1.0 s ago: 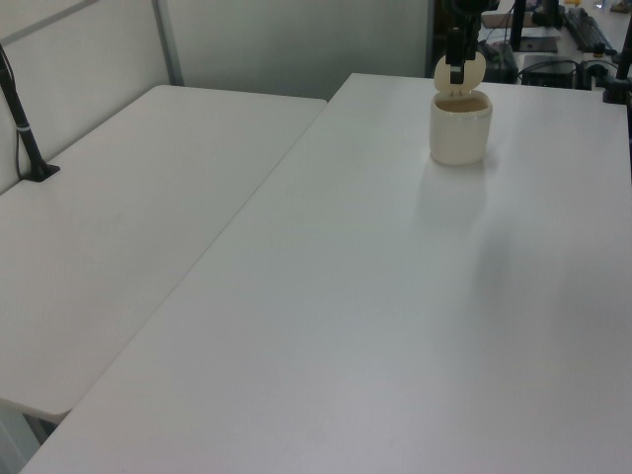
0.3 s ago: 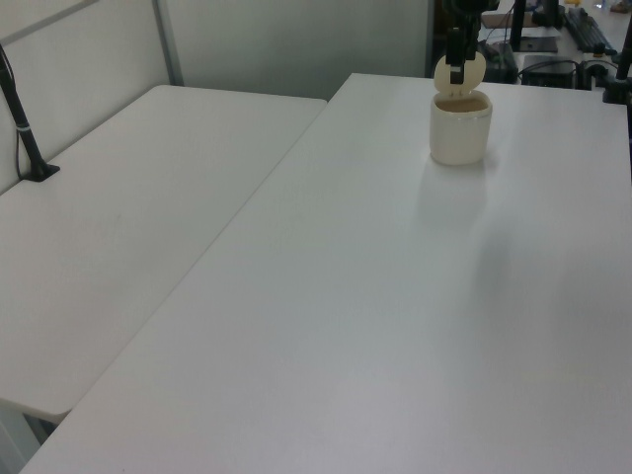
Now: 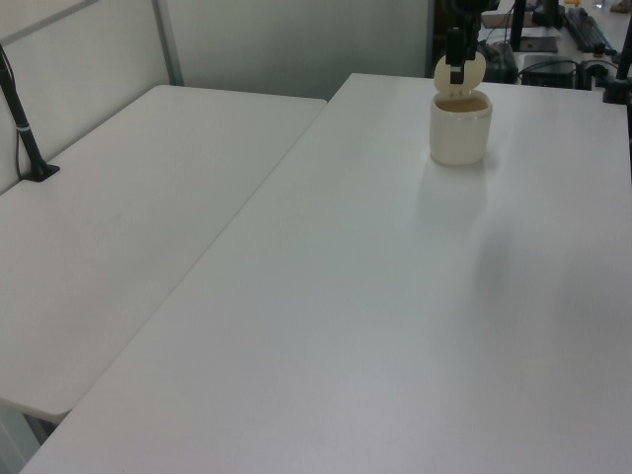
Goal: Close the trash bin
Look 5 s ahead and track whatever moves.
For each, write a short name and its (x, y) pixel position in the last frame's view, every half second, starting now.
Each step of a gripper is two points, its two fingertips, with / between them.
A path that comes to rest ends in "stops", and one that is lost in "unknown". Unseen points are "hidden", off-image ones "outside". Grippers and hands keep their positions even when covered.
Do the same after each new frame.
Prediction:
cream trash bin lid: (460, 73) (460, 73) (460, 73) (460, 73) (460, 73) (460, 75) (462, 85) (462, 95) (461, 99) stops
gripper: (469, 61)/(457, 83) (464, 76)/(461, 83) (466, 58)/(466, 58) (467, 31)/(467, 31) (461, 49)/(461, 49) (461, 57)/(460, 57) (467, 77)/(467, 77) (463, 93)/(463, 93) (460, 106)/(460, 107) (455, 98)/(455, 98) (451, 75)/(451, 76)

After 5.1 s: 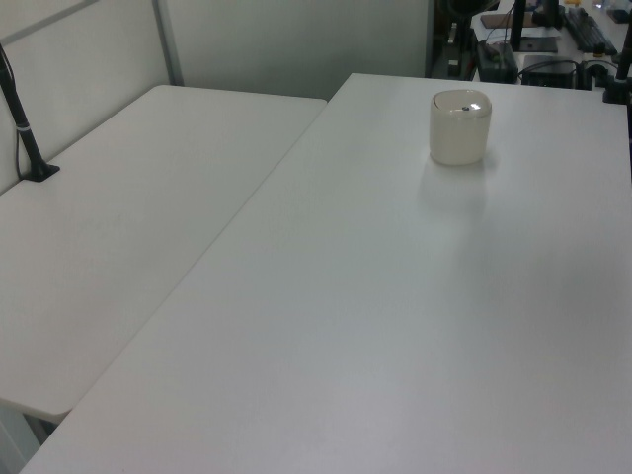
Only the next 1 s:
gripper: (454, 75)/(454, 75) (464, 78)/(462, 85) (468, 64)/(460, 86)

